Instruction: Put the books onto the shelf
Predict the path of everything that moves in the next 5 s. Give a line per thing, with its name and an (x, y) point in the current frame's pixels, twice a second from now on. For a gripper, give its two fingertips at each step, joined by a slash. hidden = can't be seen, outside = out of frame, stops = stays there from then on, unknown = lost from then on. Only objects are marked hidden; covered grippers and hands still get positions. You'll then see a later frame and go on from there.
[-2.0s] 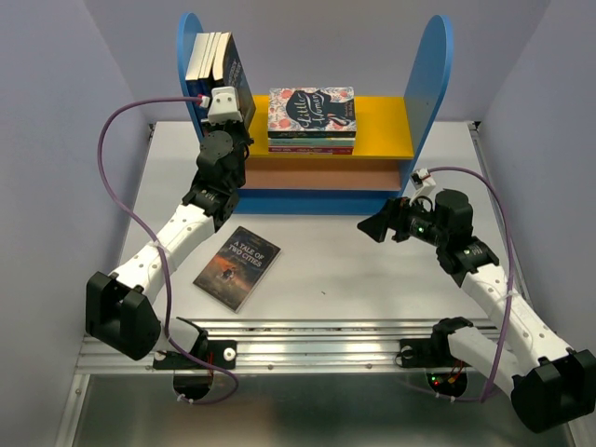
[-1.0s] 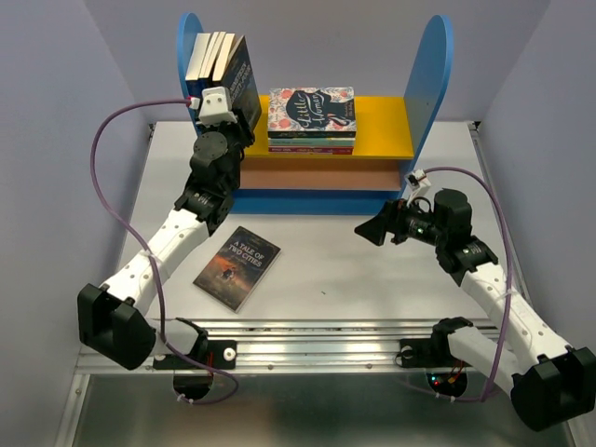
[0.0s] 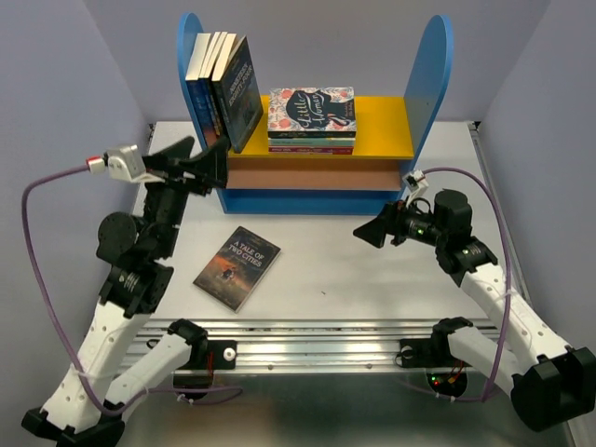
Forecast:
A Tale of Two Cities book: (237, 268) (237, 268) (237, 268) (237, 268) (237, 268) (237, 268) (245, 271) (276, 279) (308, 288) (319, 289) (322, 286)
robot's left gripper: (195, 135)/(228, 136) (233, 218)/(257, 213) (219, 250)/(244, 233) (206, 258)/(228, 239) (222, 261)/(241, 239) (223, 256)/(243, 234) (211, 257)/(229, 234) (256, 271)/(276, 251) (285, 289)/(306, 274) (292, 287)/(296, 285) (297, 284)/(301, 282)
robot's right gripper: (354, 231)/(370, 224) (355, 232)/(372, 228) (352, 235)/(370, 232) (350, 241)/(369, 240) (350, 241)/(369, 240) (349, 242)/(368, 242) (350, 243)/(368, 242) (335, 262)/(355, 260) (324, 272)/(348, 277) (328, 275)/(340, 277) (315, 264)/(325, 264)

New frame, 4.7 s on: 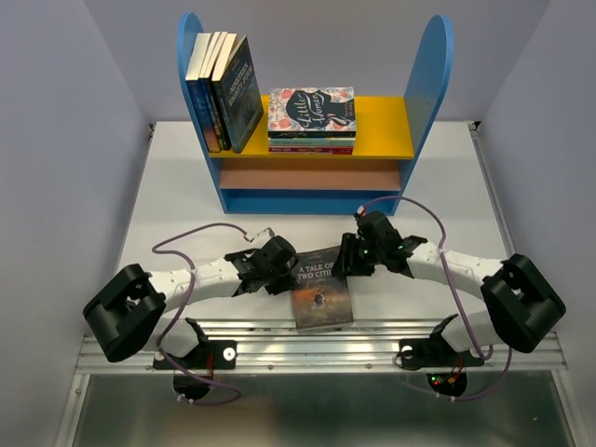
A Tale of Two Cities book: (321, 289) (322, 284) (324, 277) (330, 263) (334, 249) (333, 242) (330, 245) (322, 244) (313, 245) (298, 204) (282, 151)
robot's left gripper: (292, 287)/(296, 285) (297, 284)/(301, 282) (298, 283)/(301, 282) (285, 280)/(310, 267) (273, 236)/(293, 235) (280, 235)/(303, 241) (288, 230)/(308, 240) (297, 234)/(311, 246) (299, 237)/(303, 240) (282, 228)/(287, 230) (272, 155)/(278, 159)
robot's right gripper: (329, 272)/(340, 274) (313, 268)/(326, 267) (320, 273)/(328, 272) (331, 264)/(333, 264) (339, 241)/(341, 240) (339, 237)/(341, 236) (338, 241)/(339, 239) (330, 242)/(331, 240) (323, 235)/(325, 233) (341, 208)/(368, 200) (360, 207)/(391, 203)

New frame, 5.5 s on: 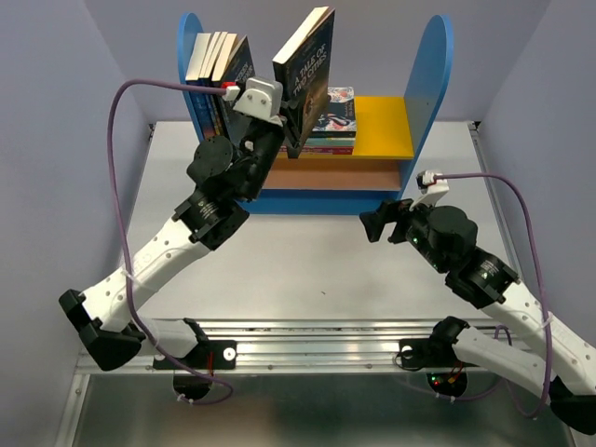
A Tale of Two Cities book: (305, 80) (275, 65) (250, 57) (244, 80) (245, 89) (244, 93) (245, 94) stops
robot's left gripper: (293, 85)/(302, 88) (250, 52)/(259, 53) (240, 59)/(249, 59) (238, 83)/(246, 83) (238, 91)/(246, 91) (237, 95)/(245, 95) (231, 92)/(244, 91) (225, 87)/(243, 86) (218, 74)/(245, 73) (197, 60)/(241, 64) (201, 111)/(239, 112)
robot's right gripper: (362, 211)/(394, 206) (359, 213)/(391, 207) (358, 214)/(390, 207) (356, 216)/(387, 208) (354, 218)/(385, 209) (352, 221)/(383, 212) (352, 222)/(382, 212) (350, 223)/(380, 213) (348, 225)/(377, 215) (344, 228)/(373, 217) (341, 232)/(369, 219)

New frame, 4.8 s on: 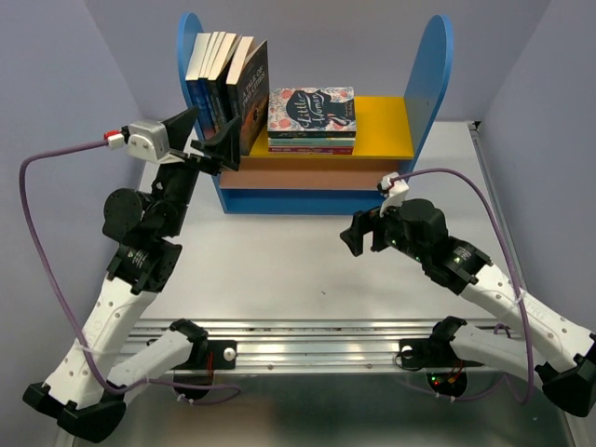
robot's left gripper: (201, 106)/(241, 114) (207, 144)/(207, 144) (201, 133)/(201, 133) (201, 118)/(201, 118) (199, 114)/(199, 114) (199, 112)/(199, 112) (198, 111)/(198, 111) (198, 110)/(198, 110) (199, 108)/(199, 108) (200, 111)/(200, 111) (230, 122)/(230, 122)

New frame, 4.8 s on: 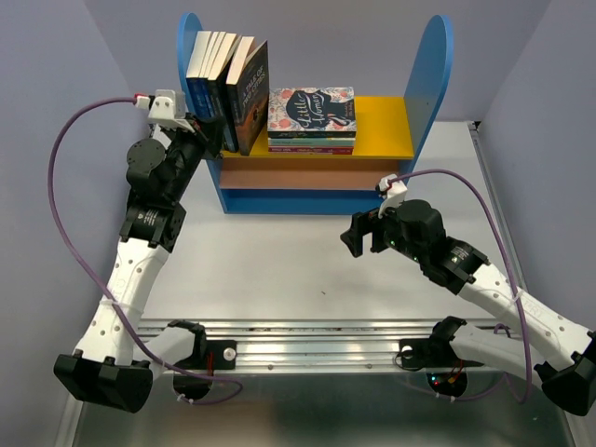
robot's left gripper: (224, 117)/(224, 117) (230, 123)/(230, 123) (225, 123)/(225, 123) (223, 120)/(223, 120) (222, 121)/(222, 121) (236, 132)/(236, 132) (242, 136)/(242, 136) (240, 132)/(240, 132) (227, 136)/(246, 136) (173, 145)/(205, 132) (124, 151)/(150, 126)
robot's right gripper: (342, 233)/(370, 220) (342, 234)/(370, 220) (342, 234)/(370, 220) (342, 234)/(370, 220) (342, 234)/(370, 220) (341, 235)/(369, 221) (341, 235)/(369, 221) (341, 235)/(369, 221) (344, 231)/(372, 217) (351, 154)/(389, 147) (390, 114)/(404, 114)

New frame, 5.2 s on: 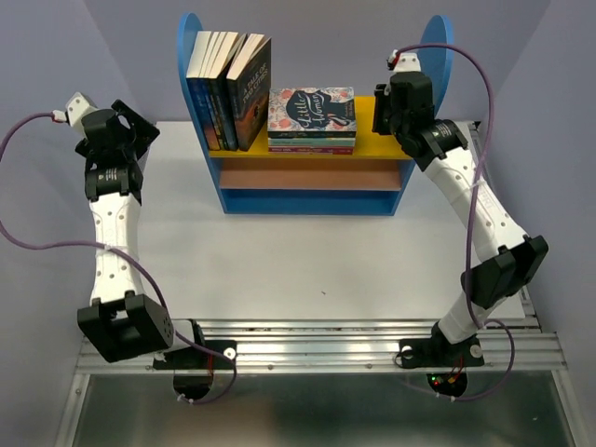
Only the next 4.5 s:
A Tale of Two Cities book: (250, 90) (250, 90) (250, 90) (242, 90) (237, 89) stops
floral Little Women book: (312, 112) (312, 112) (310, 112) (297, 110) (289, 110) (286, 110) stops
teal book: (311, 124) (311, 124) (310, 124) (297, 123) (289, 122) (286, 122) stops
red book: (310, 131) (310, 131) (309, 131) (297, 130) (289, 129) (286, 130) stops
robot's left gripper: (125, 150)/(148, 125) (164, 135)/(185, 119) (191, 141)/(211, 127) (191, 140)/(211, 127) (190, 139)/(211, 127) (191, 140)/(211, 127) (191, 140)/(211, 128) (190, 140)/(211, 128) (189, 141)/(210, 128) (164, 139)/(188, 122)
robot's right gripper: (379, 115)/(387, 114) (370, 128)/(371, 127) (350, 129)/(350, 129) (335, 128)/(335, 128) (327, 124)/(327, 124) (324, 127)/(325, 127) (324, 128)/(325, 128) (323, 128)/(325, 127) (325, 127)/(328, 127) (331, 130)/(364, 128)

